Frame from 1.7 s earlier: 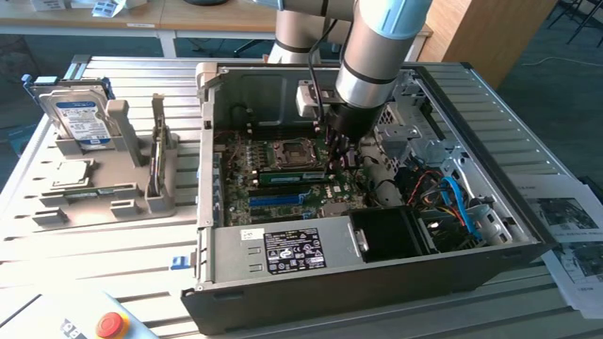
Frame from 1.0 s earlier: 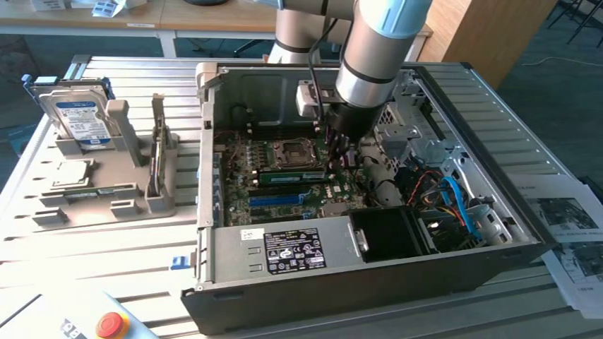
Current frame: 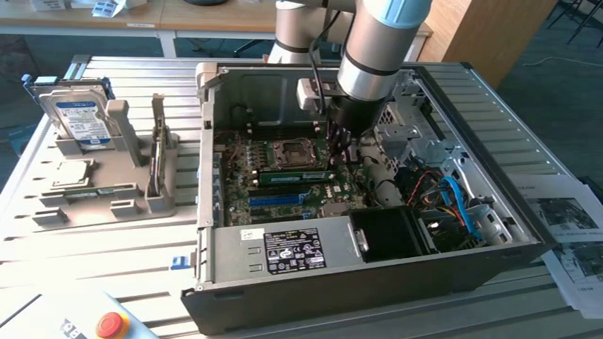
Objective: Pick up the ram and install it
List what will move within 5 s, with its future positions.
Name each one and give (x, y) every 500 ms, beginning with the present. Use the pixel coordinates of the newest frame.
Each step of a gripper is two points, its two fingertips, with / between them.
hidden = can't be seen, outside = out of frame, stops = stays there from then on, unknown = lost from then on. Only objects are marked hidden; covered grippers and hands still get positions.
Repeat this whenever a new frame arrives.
gripper: (331, 167)/(331, 167) (331, 167)/(331, 167) (326, 167)/(326, 167) (317, 168)/(317, 168) (307, 168)/(307, 168) (298, 169)/(298, 169) (291, 169)/(291, 169) (286, 169)/(286, 170) stops

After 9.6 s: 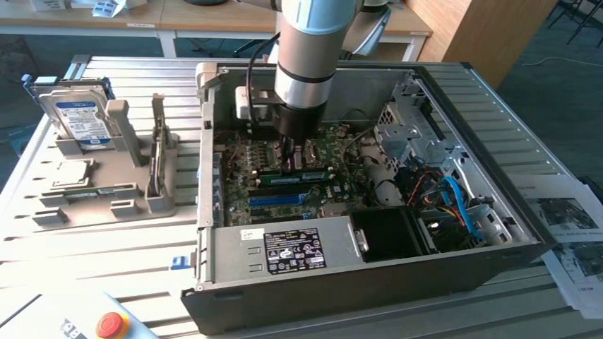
gripper: (286, 173)/(286, 173) (286, 171)/(286, 171) (287, 167)/(287, 167) (287, 163)/(287, 163) (288, 159)/(288, 159) (288, 155)/(288, 155) (289, 151)/(289, 151) (289, 147)/(289, 147) (290, 144)/(290, 144) stops

